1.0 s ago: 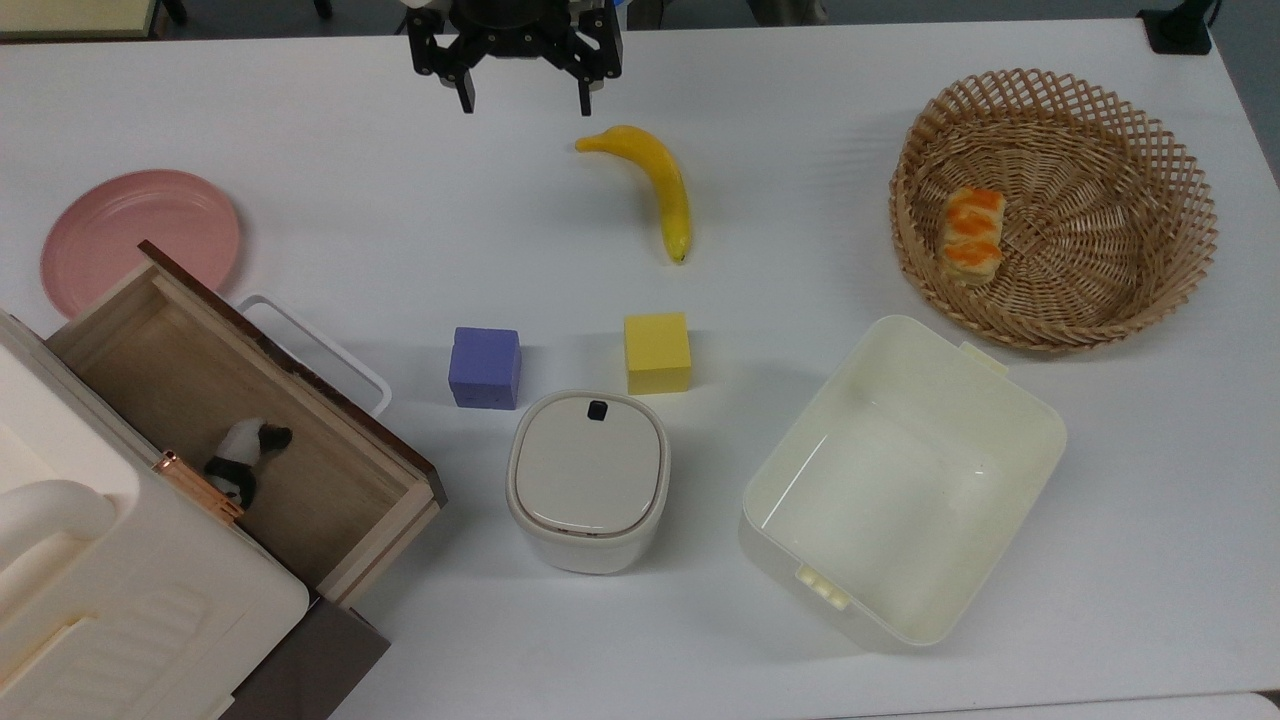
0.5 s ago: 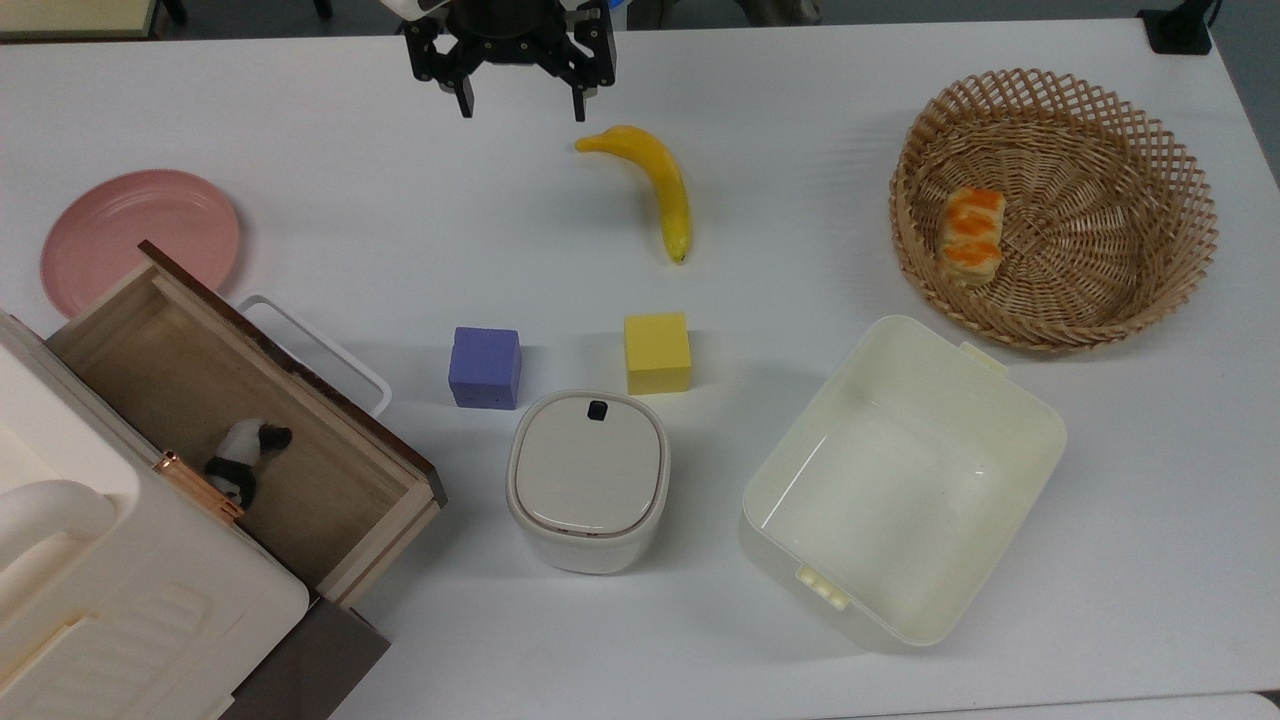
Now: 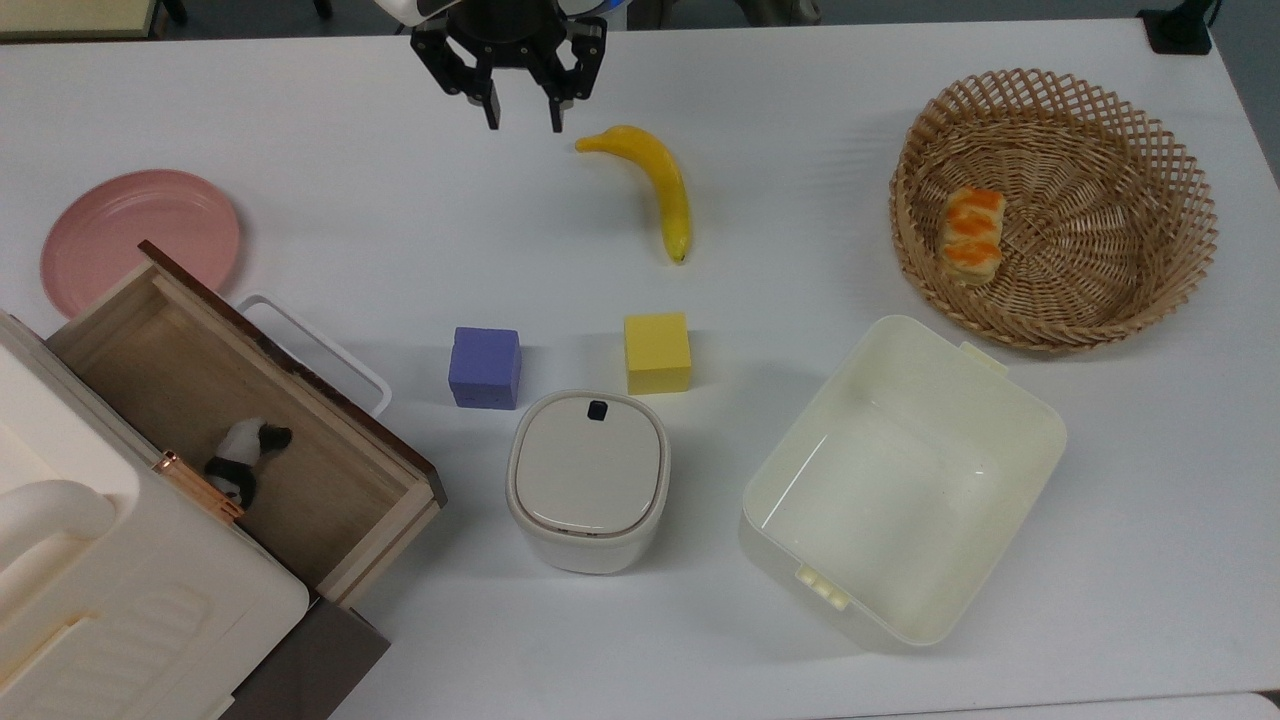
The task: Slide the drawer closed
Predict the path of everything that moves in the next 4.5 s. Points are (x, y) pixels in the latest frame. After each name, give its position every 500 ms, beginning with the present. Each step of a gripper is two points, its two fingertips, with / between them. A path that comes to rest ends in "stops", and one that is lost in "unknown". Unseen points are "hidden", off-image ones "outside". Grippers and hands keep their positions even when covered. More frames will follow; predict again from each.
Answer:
wooden drawer with white handle: (244, 428) (244, 428) (244, 428) (207, 463) (162, 508) (150, 518) stops
black and gray plush toy: (240, 460) (240, 460) (240, 460) (207, 490) hidden hidden hidden hidden hidden hidden
gripper: (498, 124)/(556, 125) (481, 166)/(498, 170) (388, 253)/(399, 257) (324, 368)/(331, 371) (198, 422)/(205, 427) (182, 423)/(188, 427) (183, 425)/(189, 430) (233, 354)/(244, 360) (488, 177)/(538, 180) (456, 114)/(566, 116)

